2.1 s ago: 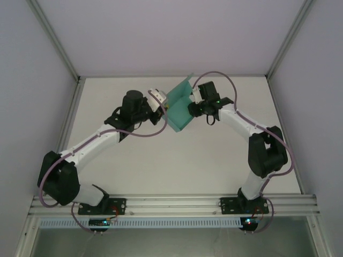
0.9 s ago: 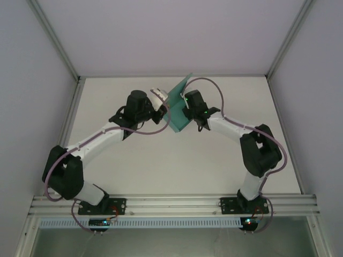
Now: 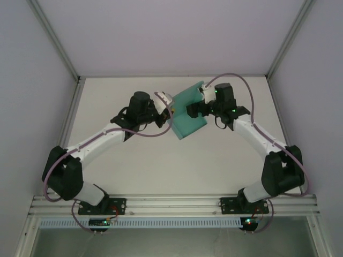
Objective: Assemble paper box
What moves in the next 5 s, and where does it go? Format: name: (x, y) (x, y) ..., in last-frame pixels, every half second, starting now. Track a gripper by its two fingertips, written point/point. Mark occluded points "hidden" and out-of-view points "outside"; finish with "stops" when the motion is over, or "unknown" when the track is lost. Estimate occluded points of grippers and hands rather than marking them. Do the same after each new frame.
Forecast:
teal paper box: (188, 111) (185, 121) (186, 125) (186, 125) (186, 125) (185, 125) (185, 126) (186, 124) (186, 113) (185, 107) (185, 110)
robot's left gripper: (174, 108)/(174, 109) (173, 116)/(174, 117) (166, 113)/(174, 127) (168, 116)/(176, 126) (167, 116)/(172, 121) (167, 118)/(170, 120) (166, 117)/(168, 119) (166, 120)/(166, 120) (171, 100)/(171, 100) (176, 98)/(176, 98) (173, 102)/(173, 102)
robot's right gripper: (189, 106)/(204, 99) (205, 111)/(221, 104) (203, 110)/(218, 103) (199, 111)/(207, 105) (196, 111)/(200, 108) (196, 109)/(196, 109) (198, 111)/(198, 111) (199, 110)/(199, 110) (199, 99)/(199, 99) (199, 100)/(199, 100) (196, 99)/(196, 99)

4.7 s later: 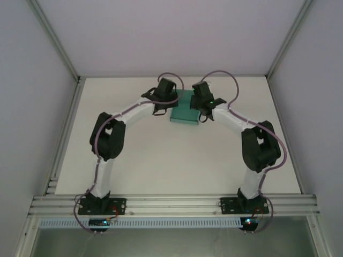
teal paper box: (185, 108) (185, 111) (185, 115) (183, 115) (183, 115) (183, 115) (183, 114) (182, 114) (189, 115) (198, 117) (199, 117)
robot's left gripper: (175, 100)/(175, 100) (173, 104)/(173, 104) (170, 118)/(177, 118) (156, 98)/(173, 94) (168, 111)/(178, 108) (171, 115)/(177, 113) (170, 114)/(171, 113) (168, 114)/(169, 113) (167, 114)/(171, 112) (181, 96)/(195, 110) (184, 108)/(190, 127)
robot's right gripper: (198, 99)/(198, 99) (197, 107)/(197, 107) (199, 113)/(199, 113) (198, 114)/(199, 114) (197, 117)/(199, 117) (195, 128)/(208, 125) (200, 112)/(215, 115) (189, 107)/(200, 113) (188, 104)/(191, 108) (202, 106)/(204, 113) (208, 110)/(210, 117)

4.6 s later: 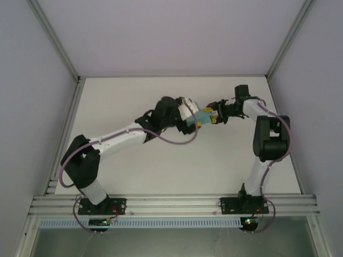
teal paper box: (199, 117) (199, 117) (198, 117) (195, 120) (189, 129) (184, 137) (184, 136) (185, 132) (184, 132) (183, 132) (181, 133)
robot's left gripper: (189, 103)/(199, 121) (183, 109)/(189, 125) (185, 113)/(188, 122) (175, 124)/(178, 131) (170, 135)/(171, 142) (171, 135)/(172, 142) (171, 135)/(172, 141) (173, 131)/(176, 137) (173, 130)/(176, 136) (171, 123)/(181, 137) (161, 119)/(171, 128)
robot's right gripper: (204, 110)/(207, 117) (208, 110)/(210, 118) (208, 110)/(210, 121) (218, 92)/(231, 97) (204, 123)/(212, 109) (201, 127)/(204, 116) (201, 125)/(201, 125) (200, 119)/(200, 119) (201, 120)/(201, 120) (198, 123)/(198, 123) (197, 124)/(197, 124)

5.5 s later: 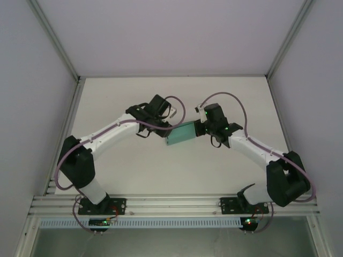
teal paper box: (181, 133) (179, 132) (181, 131) (183, 130) (186, 129) (189, 129) (190, 130) (189, 129) (188, 128) stops
robot's left gripper: (162, 125)/(169, 129) (163, 130)/(163, 130) (166, 127)/(166, 127) (167, 128)/(167, 128) (169, 126)/(169, 126) (174, 125)/(174, 125) (174, 125)/(176, 125) (165, 129)/(181, 135) (161, 119)/(176, 119) (172, 128)/(176, 127) (175, 125)/(175, 125)
robot's right gripper: (195, 123)/(195, 123) (194, 123)/(194, 122) (195, 122)/(195, 122) (196, 123)/(196, 123) (193, 126)/(201, 125) (197, 115)/(211, 115) (202, 118)/(213, 120) (202, 122)/(211, 125) (201, 122)/(209, 125) (201, 121)/(207, 124) (204, 121)/(204, 121)

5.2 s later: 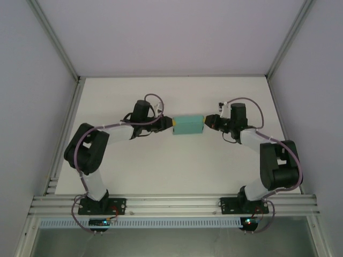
teal paper box: (188, 125) (189, 124) (189, 124) (189, 123) (189, 123) (189, 122) (189, 122) (189, 122) (189, 120) (185, 116) (180, 127)
robot's left gripper: (174, 124)/(176, 123) (155, 107)/(171, 105) (161, 116)/(176, 113) (172, 119)/(180, 116) (177, 118)/(177, 118) (177, 114)/(177, 114) (166, 108)/(182, 110) (140, 112)/(157, 111) (130, 120)/(149, 117) (126, 123)/(144, 119) (126, 127)/(144, 123)
robot's right gripper: (204, 120)/(205, 120) (203, 107)/(214, 107) (202, 109)/(214, 109) (202, 118)/(204, 119) (203, 118)/(204, 119) (204, 117)/(205, 117) (201, 102)/(211, 103) (188, 124)/(190, 106) (190, 124)/(190, 112) (182, 120)/(185, 110) (173, 142)/(181, 126)

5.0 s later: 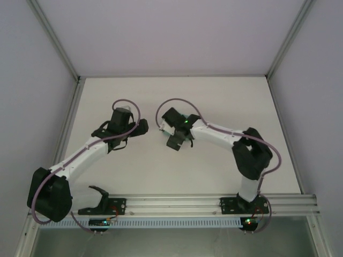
robot's left gripper: (126, 127)/(144, 123) (163, 131)/(176, 125) (170, 126)/(182, 119) (168, 123)/(179, 118) (174, 118)/(174, 118) (171, 120)/(178, 117) (165, 125)/(180, 122) (168, 133)/(180, 129) (174, 131)/(176, 130) (174, 131)/(176, 130) (164, 123)/(180, 120)
robot's right gripper: (173, 142)/(181, 125) (186, 109)/(197, 105) (183, 117)/(189, 115) (185, 123)/(188, 122) (185, 122)/(188, 122) (186, 122)/(189, 122) (184, 122)/(187, 122) (184, 122)/(187, 122) (184, 122)/(187, 122) (185, 121)/(188, 121) (181, 106)/(193, 105)

